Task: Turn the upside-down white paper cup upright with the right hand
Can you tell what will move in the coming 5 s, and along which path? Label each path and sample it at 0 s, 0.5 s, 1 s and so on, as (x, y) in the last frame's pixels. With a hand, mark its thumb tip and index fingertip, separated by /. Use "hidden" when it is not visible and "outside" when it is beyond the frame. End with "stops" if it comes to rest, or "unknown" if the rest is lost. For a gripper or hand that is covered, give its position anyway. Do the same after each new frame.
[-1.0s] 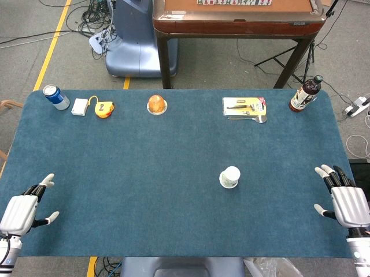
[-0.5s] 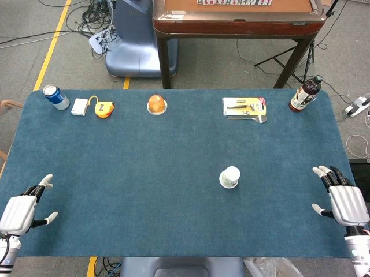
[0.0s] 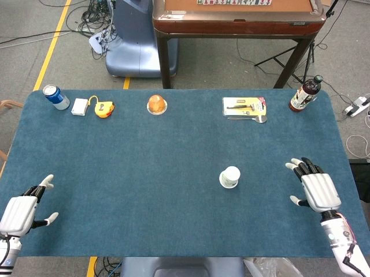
white paper cup: (230, 177) (230, 177) (230, 177) (230, 177) (230, 177) (228, 173) (232, 173) (238, 179) (243, 175) stops
right robot hand: (291, 197)/(287, 164) (267, 185)/(258, 159) (247, 184)/(238, 159) (238, 186)/(228, 163) (235, 184)/(228, 164) (232, 180)/(230, 163) (236, 179)/(235, 164) (242, 185)/(241, 170) (248, 188)/(243, 160) (254, 185)/(245, 158) (248, 186)/(240, 163)

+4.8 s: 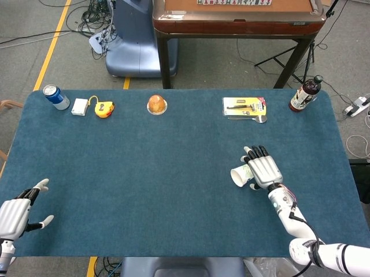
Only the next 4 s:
white paper cup: (244, 174) (244, 174) (245, 176) (238, 176) (238, 182) (241, 186) (245, 184) (248, 184) (248, 184)
right robot hand: (251, 185)/(242, 160) (245, 188)/(236, 167) (243, 186)/(238, 169) (237, 184)/(236, 168) (237, 190)/(238, 174) (242, 196)/(240, 174) (251, 194)/(247, 166) (277, 191)/(276, 158) (305, 190)/(309, 154)

